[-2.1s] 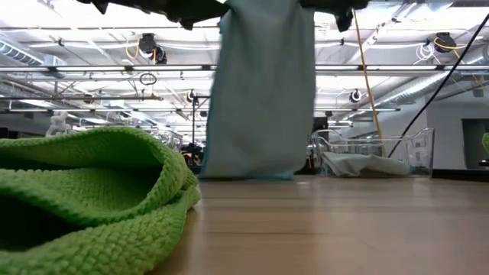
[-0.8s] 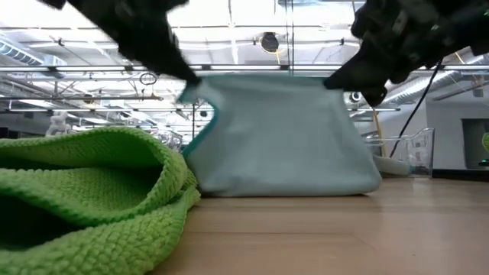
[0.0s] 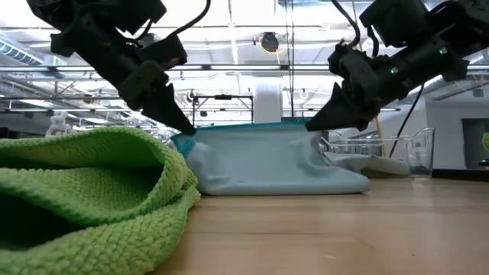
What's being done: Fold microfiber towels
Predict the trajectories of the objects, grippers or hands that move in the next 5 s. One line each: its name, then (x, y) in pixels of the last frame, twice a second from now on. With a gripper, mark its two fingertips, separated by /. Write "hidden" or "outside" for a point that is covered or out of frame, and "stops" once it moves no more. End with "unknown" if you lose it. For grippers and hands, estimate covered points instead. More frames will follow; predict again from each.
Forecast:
light blue microfiber towel: (269, 162) (269, 171) (269, 180) (271, 182) (279, 184) (290, 184) (297, 185) (299, 187) (304, 189) stops
robot's left gripper: (192, 135)/(192, 135) (193, 134)/(194, 135) (211, 125)/(214, 122) (206, 176)/(208, 177) (235, 145)/(238, 146) (234, 123)/(235, 118) (227, 171)/(229, 170) (248, 137)/(250, 135) (237, 168)/(238, 168) (243, 178)/(244, 180) (256, 129)/(256, 129)
robot's right gripper: (309, 129)/(309, 130) (306, 125)/(311, 130) (298, 120)/(302, 128) (286, 183)/(287, 184) (325, 201)/(325, 201) (311, 132)/(311, 132) (339, 187)/(339, 187) (357, 190)/(357, 190) (339, 152)/(339, 152) (379, 184)/(379, 184) (360, 156)/(360, 156)

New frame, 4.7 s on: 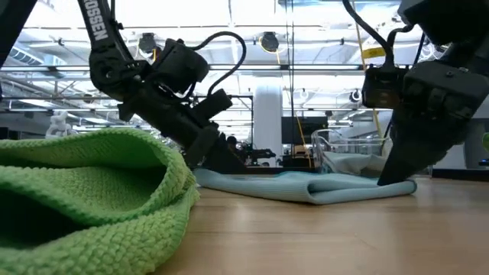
light blue microfiber towel: (306, 186) (306, 186) (306, 186) (306, 186) (306, 186) (306, 186) (306, 186) (306, 185) (331, 174) (354, 140) (355, 126)
robot's left gripper: (247, 170)/(248, 172) (245, 124)/(243, 124) (220, 117)/(210, 113) (300, 102)/(293, 124) (310, 175)/(303, 201) (307, 199)/(307, 200) (309, 197)/(309, 199) (310, 198)/(309, 199) (308, 189)/(307, 191) (291, 93)/(291, 93) (264, 91)/(264, 91)
robot's right gripper: (381, 184)/(381, 184) (360, 131)/(360, 131) (369, 120)/(369, 120) (373, 120)/(373, 120) (391, 118)/(391, 118) (403, 125)/(403, 126) (412, 183)/(386, 174) (402, 198)/(386, 189) (410, 186)/(408, 186) (451, 99)/(450, 100) (406, 69)/(405, 69)

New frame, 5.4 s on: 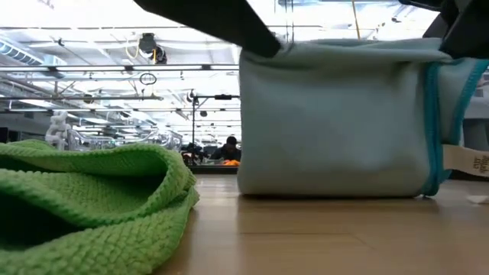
light blue microfiber towel: (355, 118) (340, 163) (344, 175) (344, 180) (344, 180) (313, 179) (306, 178) (293, 177) (289, 177) stops
green microfiber towel with tag: hidden (481, 107) (476, 134) (470, 144) (480, 151) (482, 149) (458, 134) (458, 133) (452, 130) (437, 133) (420, 138)
robot's left gripper: (270, 51)/(270, 51) (252, 136)/(252, 137) (250, 158)/(250, 159) (254, 132)/(255, 132) (295, 141)/(297, 141) (255, 201)/(257, 203) (250, 198)/(250, 200) (242, 189)/(242, 191) (255, 138)/(258, 140) (339, 76)/(359, 61) (382, 59)/(392, 54)
robot's right gripper: (443, 57)/(442, 58) (379, 127)/(379, 127) (372, 151)/(370, 152) (360, 127)/(359, 137) (410, 130)/(396, 142) (418, 95)/(404, 117) (371, 47)/(369, 86) (375, 68)/(374, 72) (357, 57)/(356, 71) (330, 21)/(332, 39) (326, 9)/(327, 28)

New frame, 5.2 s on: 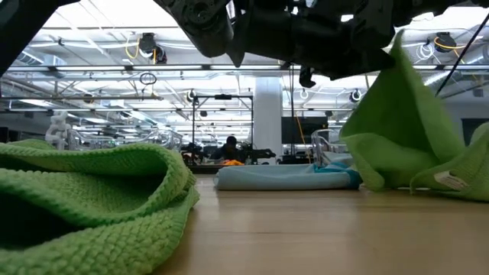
light blue microfiber towel: (289, 177) (289, 177) (289, 177) (289, 177) (289, 177) (289, 177) (301, 177) (296, 176) (288, 176) (290, 176) (293, 175)
green microfiber towel with tag: (413, 141) (437, 144) (461, 147) (454, 161) (448, 173) (447, 173) (445, 168) (444, 166) stops
robot's left gripper: (392, 66)/(393, 66) (443, 11)/(444, 11) outside (426, 42)/(451, 18) (304, 134)/(312, 136) (261, 149)/(267, 155) (245, 175)/(251, 183) (263, 175)/(264, 185) (257, 137)/(259, 143) (243, 174)/(247, 180) (253, 176)/(257, 181)
robot's right gripper: (333, 7)/(332, 25) outside/(344, 12) (363, 32)/(358, 55) (465, 118)/(440, 144) outside/(482, 122) (380, 132)/(359, 124) (369, 164)/(344, 145) (372, 184)/(342, 160) (368, 182)/(338, 157) (362, 165)/(333, 140) (362, 192)/(333, 167)

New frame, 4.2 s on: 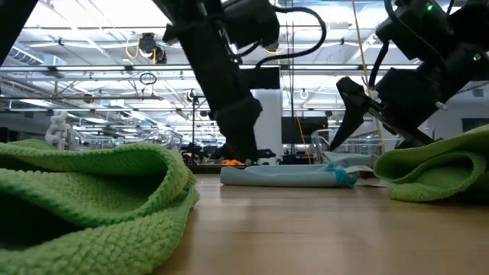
light blue microfiber towel: (288, 176) (291, 175) (294, 175) (297, 175) (300, 174) (305, 168) (317, 148) (325, 136) (326, 133) (323, 138) (319, 146)
robot's left gripper: (250, 154)/(254, 160) (248, 177)/(253, 182) (254, 176)/(258, 181) (255, 176)/(260, 181) (263, 175)/(267, 179) (263, 124)/(267, 126) (287, 132)/(297, 143) (289, 135)/(302, 140) (299, 145)/(307, 147) (284, 126)/(284, 126) (277, 136)/(277, 137)
robot's right gripper: (360, 175)/(332, 149) (366, 177)/(337, 153) (357, 196)/(329, 171) (349, 191)/(334, 179) (345, 188)/(337, 182) (333, 159)/(332, 158) (332, 121)/(331, 120) (335, 97)/(334, 96) (335, 95)/(334, 95) (345, 109)/(343, 108) (373, 124)/(369, 131)

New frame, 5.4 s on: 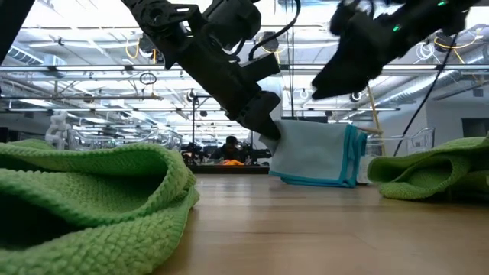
light blue microfiber towel: (316, 152) (316, 152) (321, 149) (340, 135) (362, 105) (348, 111) (343, 128) (347, 135) (354, 139) (358, 142) (362, 143)
robot's left gripper: (277, 136)/(278, 137) (277, 137)/(278, 137) (278, 136)/(279, 136) (278, 136)/(283, 138) (276, 134)/(286, 137) (277, 133)/(286, 136) (277, 133)/(287, 136) (279, 131)/(288, 134) stops
robot's right gripper: (311, 87)/(314, 97) (297, 136)/(300, 136) (300, 145)/(301, 145) (337, 133)/(337, 133) (360, 90)/(360, 90) (345, 96)/(345, 96) (336, 115)/(335, 115) (347, 122)/(347, 121) (356, 129)/(353, 126) (362, 136)/(353, 127) (369, 138)/(361, 129)

